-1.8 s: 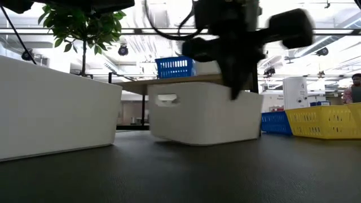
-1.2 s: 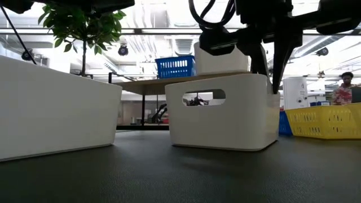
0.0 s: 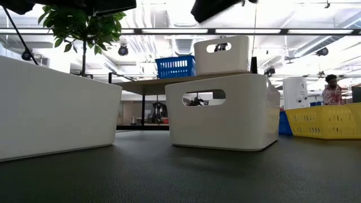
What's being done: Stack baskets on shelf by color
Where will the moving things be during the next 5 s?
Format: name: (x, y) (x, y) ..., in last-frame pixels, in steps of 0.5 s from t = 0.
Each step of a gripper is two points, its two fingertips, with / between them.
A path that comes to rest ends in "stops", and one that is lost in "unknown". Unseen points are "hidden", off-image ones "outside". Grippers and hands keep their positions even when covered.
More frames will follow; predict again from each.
white plastic bin with handle slots: (223, 112) (223, 112) (225, 111) (220, 81) (206, 25) (201, 4) (208, 4) (215, 4) (217, 5) (221, 14) (223, 25)
right gripper: (192, 14)/(200, 23) (212, 41)/(209, 71) (215, 76)/(213, 95) (213, 60)/(216, 64) (213, 2)/(217, 6) outside outside outside outside outside (221, 10)/(222, 14)

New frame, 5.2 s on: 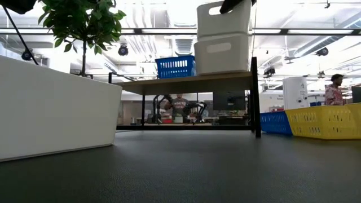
white plastic bin with handle slots: (224, 29) (223, 32) (222, 34) (222, 37) (221, 45) (221, 46) stops
right gripper: (221, 10)/(222, 14) (221, 11)/(223, 16) (222, 13)/(224, 18) (221, 13)/(224, 18) (217, 6)/(219, 10) (210, 14)/(212, 17) (210, 23)/(212, 26) (215, 28)/(217, 31) outside outside outside

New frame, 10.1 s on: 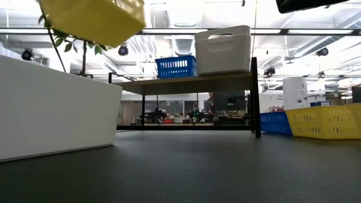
yellow slotted basket: (93, 15) (124, 37) (134, 48) (139, 55) (139, 63) (138, 69) stops
left gripper: outside (124, 39)/(127, 38) (130, 46)/(133, 44) (137, 54)/(139, 52) (138, 62)/(140, 61) (139, 69)/(142, 67) (140, 69)/(142, 67) (140, 69)/(142, 67) (139, 69)/(142, 67) (139, 70)/(143, 68) (139, 68)/(145, 65)

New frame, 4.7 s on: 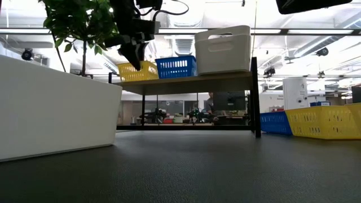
white plastic bin with handle slots: (223, 48) (223, 48) (223, 48) (223, 48) (223, 48) (223, 48) (218, 52) stops
white plastic bin with handle slots: (223, 55) (223, 55) (223, 55) (223, 55) (223, 55) (223, 55) (218, 58) stops
yellow slotted basket: (327, 122) (327, 122) (327, 122) (327, 122) (327, 122) (327, 122) (327, 122) (327, 122) (327, 122) (327, 122) (320, 121)
blue slotted basket: (290, 123) (290, 123) (290, 123) (290, 123) (290, 123) (290, 123) (290, 123) (290, 123) (290, 123) (290, 123) (281, 123)
left gripper: (138, 70)/(143, 68) (140, 67)/(146, 64) (144, 47)/(149, 45) outside outside outside outside outside outside outside outside
right gripper: outside outside outside outside (325, 72)/(330, 75) (319, 74)/(323, 77) (297, 86)/(307, 90) (315, 92)/(324, 96) (306, 99)/(317, 101) (300, 108)/(303, 111) (309, 111)/(314, 113)

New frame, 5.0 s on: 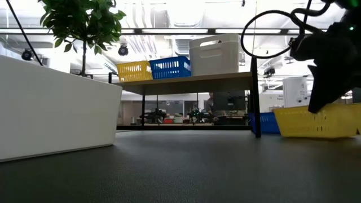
yellow slotted basket: (320, 121) (313, 77) (239, 27) (156, 2) (147, 10) (153, 31) (153, 41) (147, 44) (142, 54) (138, 63) (135, 69)
blue slotted basket: (281, 123) (289, 123) (292, 122) stops
right gripper: (309, 111)/(314, 113) outside outside outside outside (151, 17)/(152, 20) (149, 30)/(151, 32) (145, 31)/(147, 34) (144, 34)/(148, 35) (142, 36)/(148, 35) (156, 37)/(161, 37)

